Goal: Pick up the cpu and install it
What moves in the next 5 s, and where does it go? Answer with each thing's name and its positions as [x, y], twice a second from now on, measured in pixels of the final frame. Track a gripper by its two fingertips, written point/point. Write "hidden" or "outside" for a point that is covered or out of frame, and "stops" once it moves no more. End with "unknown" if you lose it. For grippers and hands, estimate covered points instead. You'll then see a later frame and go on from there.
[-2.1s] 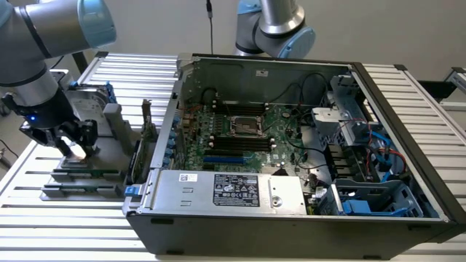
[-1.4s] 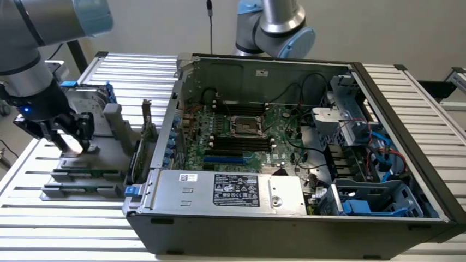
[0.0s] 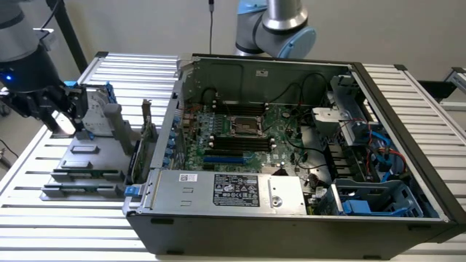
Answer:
silver CPU chip: [66, 128] [63, 120] [63, 112] [63, 104] [71, 99] [78, 93] [87, 89] [100, 88] [114, 88] [127, 87] [141, 87]
gripper: [80, 130]/[58, 130] [79, 122]/[55, 122] [78, 113]/[54, 113] [80, 104]/[55, 104] [83, 94]/[57, 94] [93, 90]/[67, 90] [106, 90]/[79, 90] [118, 89]/[92, 89] [131, 89]/[105, 89] [144, 88]/[118, 88] [157, 87]/[131, 87]

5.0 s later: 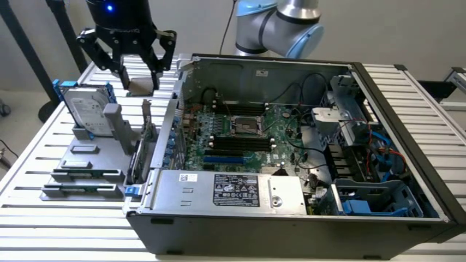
silver CPU chip: [141, 87] [154, 86] [167, 85] [180, 85] [193, 84] [203, 83] [212, 81] [220, 80] [230, 82] [240, 83] [243, 86]
gripper: [157, 87]/[131, 87] [169, 87]/[144, 87] [182, 86]/[157, 86] [195, 86]/[170, 86] [207, 85]/[183, 85] [216, 84]/[193, 84] [224, 82]/[201, 82] [231, 82]/[210, 82] [240, 82]/[220, 82] [250, 85]/[230, 85] [257, 88]/[238, 88]

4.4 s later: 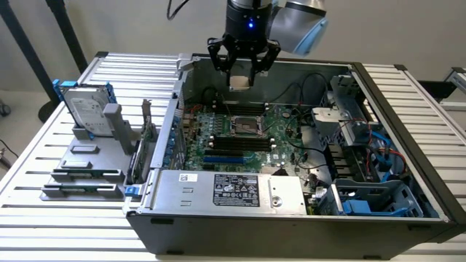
silver CPU chip: [240, 83] [243, 86] [246, 88] [249, 91] stops
gripper: [248, 84]/[228, 84] [257, 87]/[237, 87] [259, 90]/[239, 90] [260, 93]/[240, 93] stops

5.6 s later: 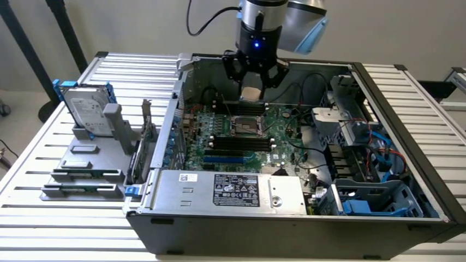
silver CPU chip: [250, 95] [250, 96] [250, 97] [251, 98] [251, 99] [251, 100] [252, 101] [252, 102] [252, 103] stops
gripper: [260, 98]/[242, 94] [261, 99]/[243, 95] [261, 101]/[244, 95] [261, 102]/[245, 96] [261, 104]/[246, 96] [261, 105]/[247, 97] [261, 107]/[248, 97] [261, 108]/[248, 99] [261, 110]/[249, 100] [260, 112]/[250, 101] [259, 114]/[251, 103]

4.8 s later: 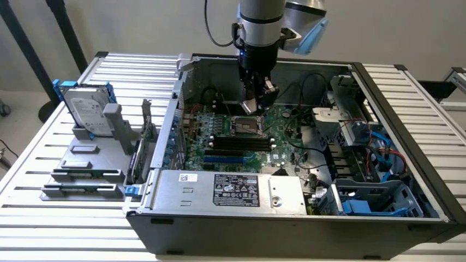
silver CPU chip: [252, 106] [252, 107] [252, 108] [251, 108] [251, 110] [250, 111] [249, 112] [247, 113] stops
gripper: [259, 113]/[250, 102] [259, 115]/[251, 103] [257, 117]/[252, 105] [256, 118]/[252, 106] [255, 120]/[252, 107] [253, 121]/[251, 109] [250, 123]/[249, 110] [249, 124]/[248, 112] stops

